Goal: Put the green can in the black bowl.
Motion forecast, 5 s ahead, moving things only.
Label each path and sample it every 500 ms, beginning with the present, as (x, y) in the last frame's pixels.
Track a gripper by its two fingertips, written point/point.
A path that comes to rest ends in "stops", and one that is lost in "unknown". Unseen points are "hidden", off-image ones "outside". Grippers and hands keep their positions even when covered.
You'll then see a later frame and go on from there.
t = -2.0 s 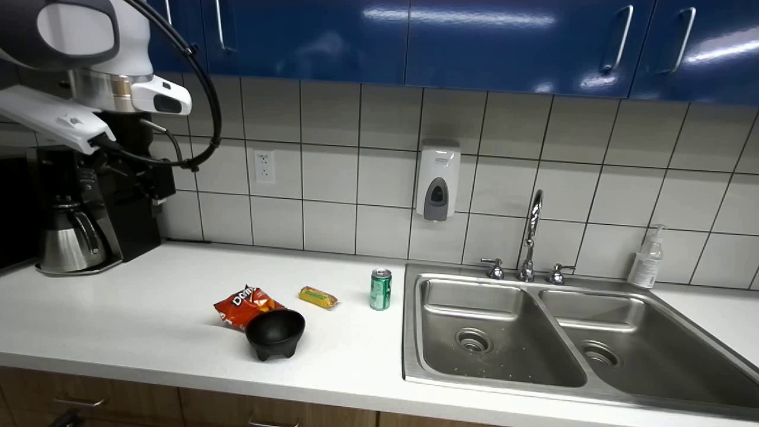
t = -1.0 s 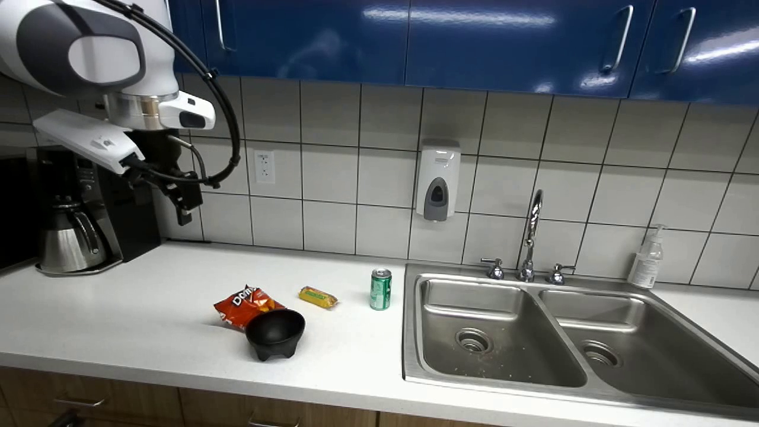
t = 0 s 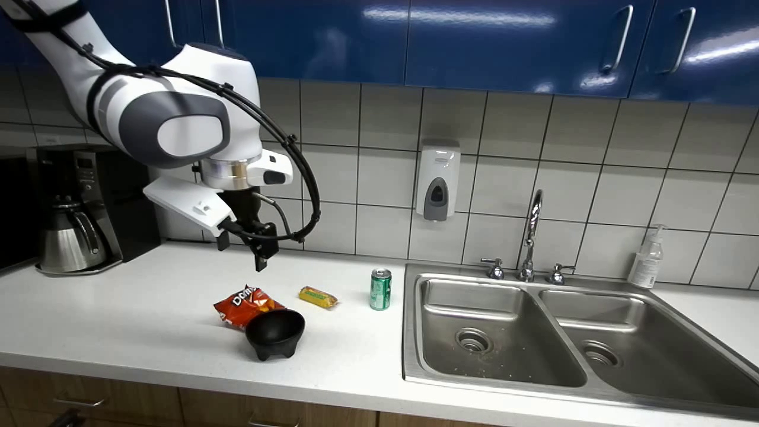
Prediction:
gripper: (260, 266)/(223, 249) (293, 277)/(257, 260) (319, 275)/(286, 260) (346, 283)/(315, 271) (366, 287)/(337, 276) (383, 287)/(355, 277) (386, 289)/(359, 278) (391, 288)/(365, 276) (394, 288)/(370, 276) stops

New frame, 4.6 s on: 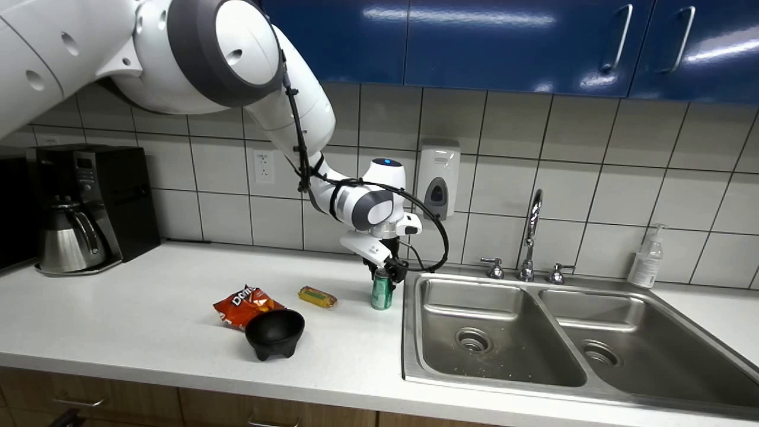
green soda can: (382, 289) (379, 287) (371, 276) (355, 267) (331, 261) (306, 263) (289, 275) (283, 287) (276, 294) (275, 303) (275, 314)
gripper: (392, 290)/(375, 281) (389, 288)/(372, 279) (383, 276)/(365, 268) (366, 267)/(346, 259) (344, 261)/(322, 253) (318, 263)/(294, 255) (303, 273)/(276, 267) (298, 287)/(271, 280) (290, 291)/(262, 286) (291, 301)/(263, 296) (291, 312)/(263, 307)

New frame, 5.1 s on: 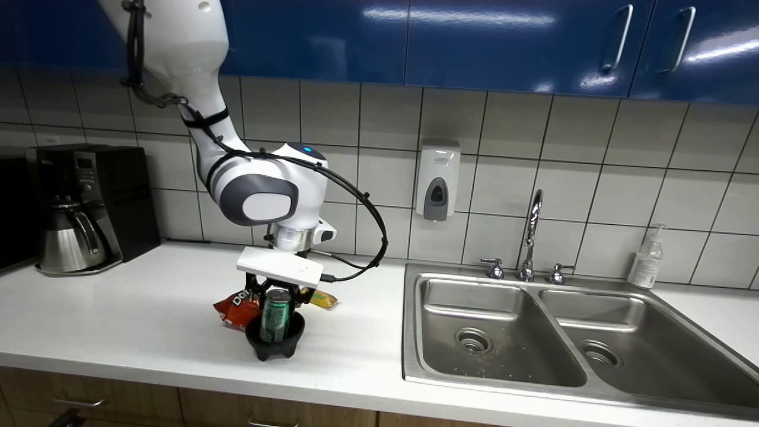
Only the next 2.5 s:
gripper: (291, 314)/(263, 309) (290, 317)/(262, 313) (299, 313)/(257, 307) (301, 296)/(259, 290) (295, 277)/(252, 270) (286, 264)/(239, 258)

